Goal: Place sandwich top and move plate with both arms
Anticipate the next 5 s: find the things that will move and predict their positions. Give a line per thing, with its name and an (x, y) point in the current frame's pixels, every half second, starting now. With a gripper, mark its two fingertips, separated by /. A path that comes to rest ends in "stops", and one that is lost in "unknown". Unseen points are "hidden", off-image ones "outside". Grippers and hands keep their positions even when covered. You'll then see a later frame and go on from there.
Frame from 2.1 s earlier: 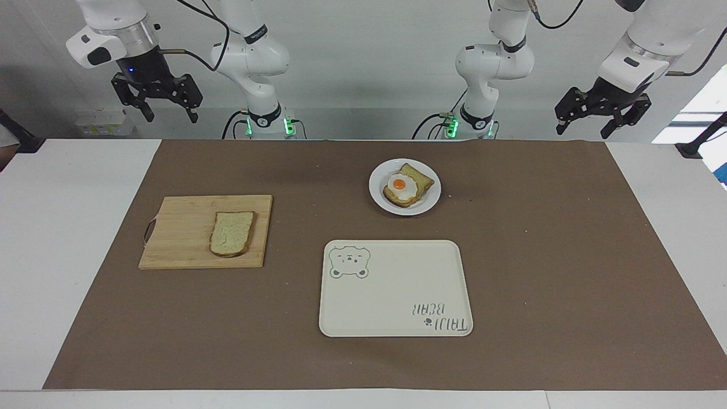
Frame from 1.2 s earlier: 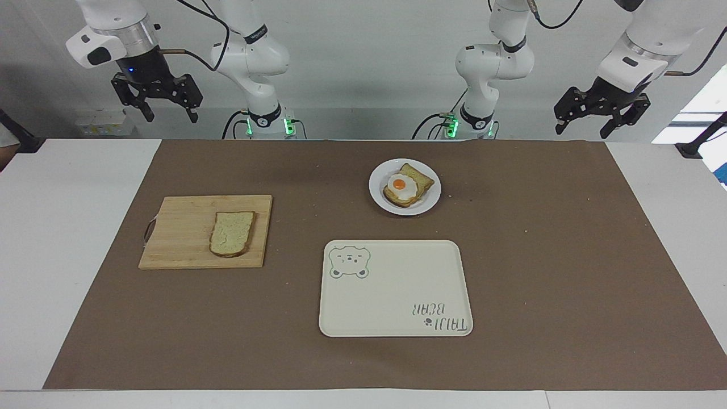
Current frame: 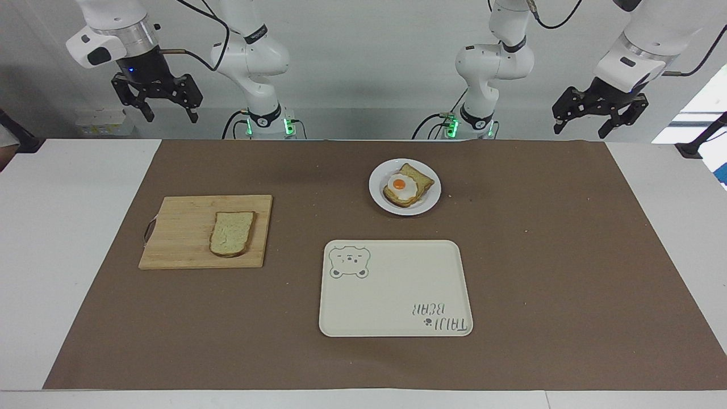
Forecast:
robot's right gripper: (152, 119)/(193, 120) (152, 119)/(193, 120) (151, 118)/(193, 120) (151, 120)/(193, 121) (146, 141)/(188, 143) (157, 202)/(195, 204) (171, 227)/(205, 229) (190, 232)/(220, 234) (197, 233)/(226, 235) (210, 235)/(229, 236) (214, 235)/(223, 236)

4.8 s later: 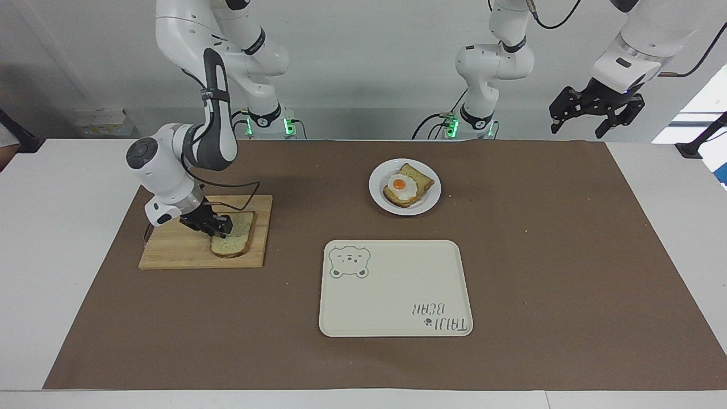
plain bread slice: (232, 233) (232, 233) (232, 233) (231, 229) (273, 205) (301, 194) (369, 183) (396, 185) stops
robot's right gripper: (213, 235)/(224, 236) (217, 236)/(221, 236) (216, 236)/(220, 236) (214, 220)/(219, 220) (261, 204)/(266, 203) (310, 191)/(314, 189) (359, 182)/(363, 181) (386, 190)/(390, 189) (385, 193)/(390, 192) (364, 205)/(390, 200) (328, 228)/(360, 224)

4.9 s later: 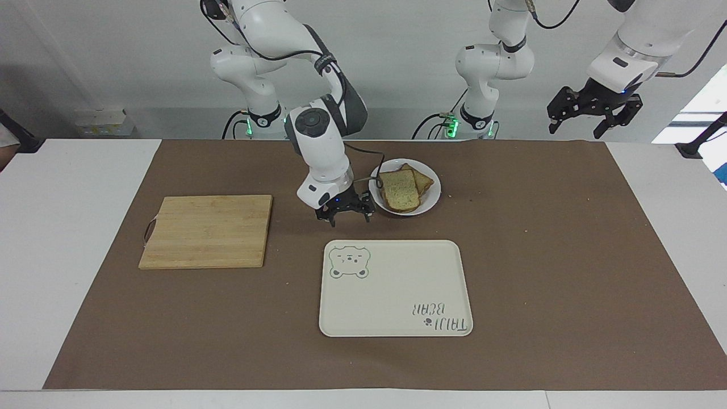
plain bread slice: (399, 190) (399, 190) (399, 190) (399, 190) (399, 190) (399, 190) (399, 190) (398, 190) (397, 193) (413, 216) (419, 247)
white round plate: (404, 186) (404, 186) (404, 186) (404, 186) (404, 186) (404, 186) (404, 186) (404, 186) (403, 189) (420, 209) (426, 237)
toast with fried egg: (408, 185) (408, 185) (408, 185) (408, 185) (408, 185) (408, 185) (408, 185) (408, 185) (408, 187) (424, 206) (429, 232)
robot's left gripper: (554, 130)/(596, 134) (545, 130)/(585, 136) (529, 155)/(561, 162) (498, 168)/(520, 178) (477, 180)/(493, 193) (445, 193)/(459, 203) (430, 193)/(441, 200) (427, 192)/(434, 196) (428, 192)/(431, 193) (460, 202)/(461, 202) (467, 236)/(467, 236)
robot's right gripper: (336, 224)/(367, 220) (291, 238)/(325, 237) (243, 225)/(279, 228) (206, 189)/(243, 193) (173, 164)/(211, 168) (149, 134)/(190, 137) (154, 138)/(195, 140) (149, 128)/(191, 131) stops

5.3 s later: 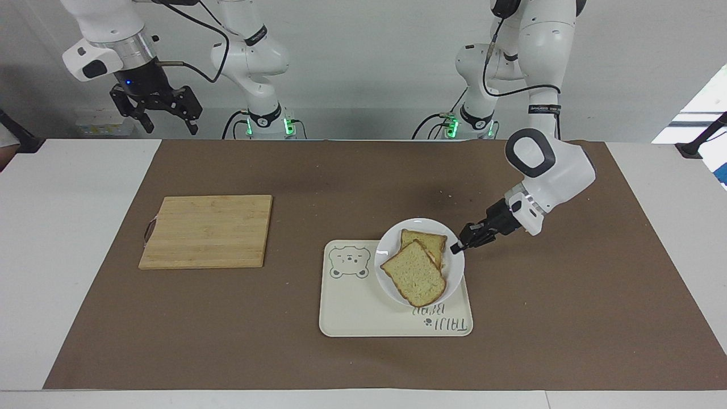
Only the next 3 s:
plain bread slice: (413, 274) (395, 287) stops
white round plate: (419, 262) (401, 277) (393, 282) stops
toast with fried egg: (420, 257) (402, 271) (396, 276) stops
robot's left gripper: (455, 251)/(456, 251) (433, 267)/(434, 267) (421, 267)/(434, 269) (451, 240)/(479, 248) (525, 178)/(562, 185) (570, 118)/(613, 123) (569, 109)/(612, 114)

